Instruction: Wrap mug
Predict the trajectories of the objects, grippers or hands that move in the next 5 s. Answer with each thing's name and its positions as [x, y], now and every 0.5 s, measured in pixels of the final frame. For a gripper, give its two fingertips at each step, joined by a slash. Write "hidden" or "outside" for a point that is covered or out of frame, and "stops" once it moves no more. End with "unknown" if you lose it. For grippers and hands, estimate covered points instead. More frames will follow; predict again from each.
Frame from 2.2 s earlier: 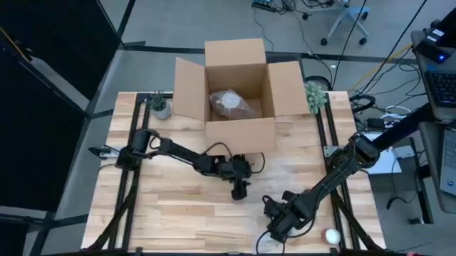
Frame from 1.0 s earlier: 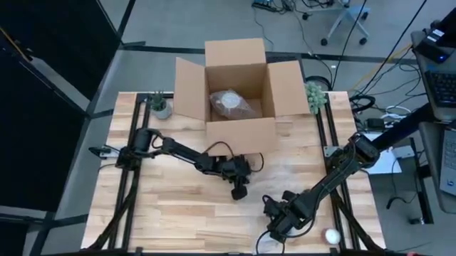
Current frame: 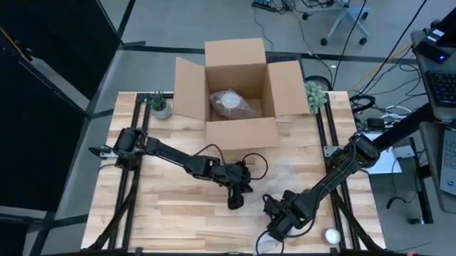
left gripper: [252, 181]/[254, 191] [252, 181]/[254, 191] [252, 181]/[254, 191] [254, 176]/[256, 183] [253, 178]/[253, 184] [251, 178]/[251, 182] [250, 178]/[250, 181] [255, 182]/[255, 184] [264, 191]/[264, 193] [266, 210]/[266, 212] [267, 218]/[267, 220]
right gripper: [264, 211]/[268, 220] [269, 208]/[273, 220] [276, 201]/[282, 215] [286, 208]/[284, 224] [288, 207]/[285, 221] [286, 207]/[284, 222] [285, 209]/[282, 224] [288, 214]/[284, 228] [288, 214]/[284, 228] [283, 209]/[279, 223] [278, 211]/[277, 217]

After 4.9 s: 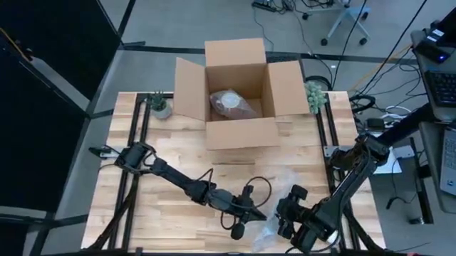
bubble wrap sheet: [275, 209] [276, 210] [277, 212] [282, 216] [283, 220] stops
left gripper: [267, 218]/[267, 220] [269, 218]/[269, 220] [269, 218]/[269, 220] [269, 217]/[269, 219] [268, 216]/[268, 220] [264, 207]/[263, 216] [254, 203]/[253, 213] [256, 211]/[255, 220] [273, 217]/[269, 228] [275, 217]/[270, 228] [273, 218]/[267, 225]
right gripper: [276, 213]/[276, 217] [283, 203]/[284, 219] [269, 208]/[274, 222] [278, 207]/[279, 222] [278, 211]/[279, 225] [278, 214]/[279, 227] [269, 218]/[273, 230] [265, 213]/[269, 228] [265, 213]/[269, 227] [266, 210]/[270, 225] [271, 209]/[276, 222]

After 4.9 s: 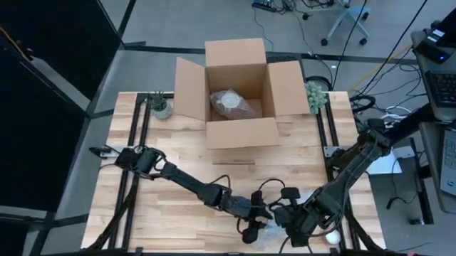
left gripper: [273, 218]/[267, 225] [273, 218]/[268, 225] [274, 218]/[268, 225] [275, 218]/[269, 225] [275, 217]/[269, 225] [275, 217]/[272, 225] [271, 217]/[269, 227] [252, 215]/[250, 227] [266, 216]/[263, 227] [274, 214]/[272, 224] [275, 212]/[274, 221]
right gripper: [271, 207]/[276, 221] [273, 215]/[274, 223] [282, 212]/[286, 224] [291, 208]/[298, 224] [287, 207]/[287, 216] [271, 210]/[275, 218] [266, 211]/[269, 220] [266, 211]/[269, 220] [266, 211]/[269, 220] [267, 210]/[270, 219] [274, 206]/[277, 218]

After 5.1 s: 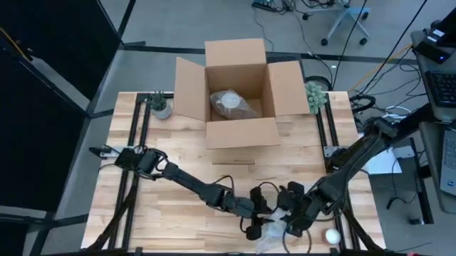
right gripper: [277, 204]/[280, 218] [294, 191]/[295, 198] [286, 209]/[285, 219] [281, 208]/[282, 218] [276, 207]/[279, 216] [280, 205]/[283, 219] [283, 205]/[283, 219] [277, 207]/[279, 217] [273, 208]/[276, 217] [273, 207]/[276, 216] [277, 206]/[278, 217]

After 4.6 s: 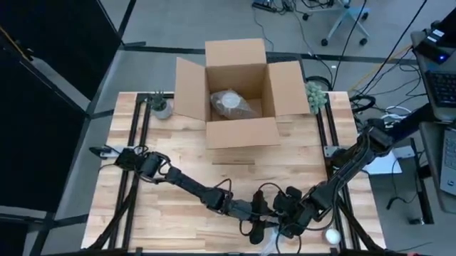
patterned mug: [281, 228] [283, 228] [283, 228] [282, 228] [282, 228] [281, 228] [280, 228] [276, 226] [273, 225] stops
bubble wrap sheet: [279, 225] [279, 226] [279, 225] [280, 224] [280, 223] [279, 223] [278, 222] [276, 222] [273, 221] [272, 220] [270, 219]
left gripper: [279, 215]/[279, 225] [274, 212]/[270, 222] [274, 213]/[269, 222] [274, 215]/[270, 224] [274, 217]/[270, 225] [274, 216]/[270, 225] [274, 217]/[271, 226] [276, 220]/[274, 229] [276, 220]/[274, 230] [276, 220]/[275, 230] [274, 218]/[271, 228]
right gripper: [274, 207]/[276, 216] [278, 206]/[279, 217] [280, 210]/[280, 220] [281, 216]/[282, 224] [281, 218]/[282, 226] [285, 216]/[287, 228] [289, 214]/[291, 233] [281, 213]/[281, 230] [288, 213]/[286, 226] [274, 206]/[279, 220] [271, 207]/[275, 221]

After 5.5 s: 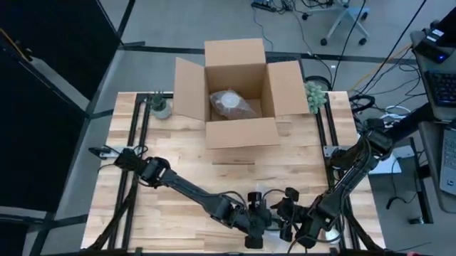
patterned mug: [272, 224] [272, 224] [271, 224] [271, 224] [271, 224] [271, 225] [269, 224] hidden hidden [279, 227] [269, 194]
bubble wrap sheet: [269, 218] [269, 219] [268, 219] [268, 219] [269, 220] [271, 222] [270, 222] [271, 223] [276, 225] [281, 226] [274, 190]
left gripper: [271, 217]/[269, 228] [271, 217]/[269, 228] [270, 217]/[268, 228] [270, 217]/[268, 228] [270, 216]/[268, 227] [271, 217]/[269, 228] [271, 217]/[269, 228] [270, 218]/[269, 229] [256, 213]/[255, 226] [242, 207]/[241, 224] [217, 185]/[217, 198]
right gripper: [270, 207]/[273, 220] [270, 209]/[272, 223] [271, 210]/[271, 227] [271, 212]/[270, 229] [271, 213]/[270, 230] [274, 216]/[274, 229] [274, 204]/[273, 216] [261, 212]/[265, 227] [266, 213]/[270, 228] [271, 213]/[276, 230] [266, 180]/[269, 202]

